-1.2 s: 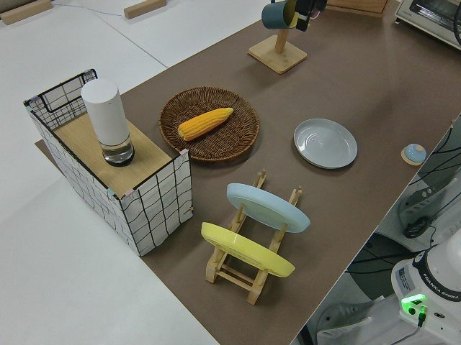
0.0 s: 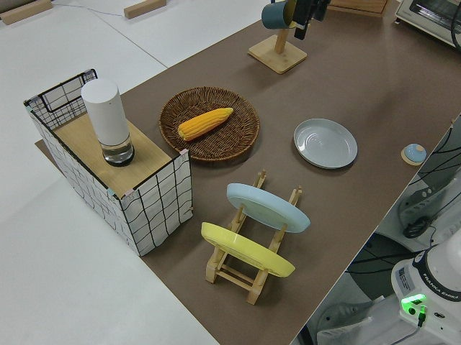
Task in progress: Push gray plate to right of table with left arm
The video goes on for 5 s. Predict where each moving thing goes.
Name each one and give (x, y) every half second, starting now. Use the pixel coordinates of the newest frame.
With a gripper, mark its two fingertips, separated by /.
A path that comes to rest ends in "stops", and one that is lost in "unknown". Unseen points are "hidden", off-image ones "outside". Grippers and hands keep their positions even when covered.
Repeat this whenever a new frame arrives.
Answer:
gray plate: (326, 143) (326, 143) (326, 143) (326, 143) (326, 143) (326, 143) (326, 144) (330, 142) (333, 139) (340, 131) (354, 117)
black robot gripper: (299, 38)/(318, 19) (298, 74)/(317, 56) (298, 111)/(316, 93) (303, 134)/(319, 118) (310, 155)/(323, 141) (316, 171)/(325, 160) (317, 168)/(321, 163) (319, 164)/(322, 160) (321, 160)/(324, 156) (329, 150)/(332, 146) (343, 133)/(346, 130)

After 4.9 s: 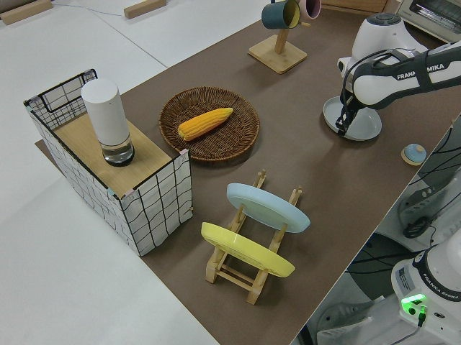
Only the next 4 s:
gray plate: (352, 119) (365, 105) (378, 93) (386, 86) (394, 79) stops
black robot gripper: (341, 135)/(344, 132) (355, 122)/(358, 118) (369, 109)/(372, 106) (378, 103)/(381, 99) (386, 96)/(390, 93) (377, 92)/(384, 82) (368, 87)/(378, 70) (341, 81)/(355, 63) (312, 74)/(330, 56)

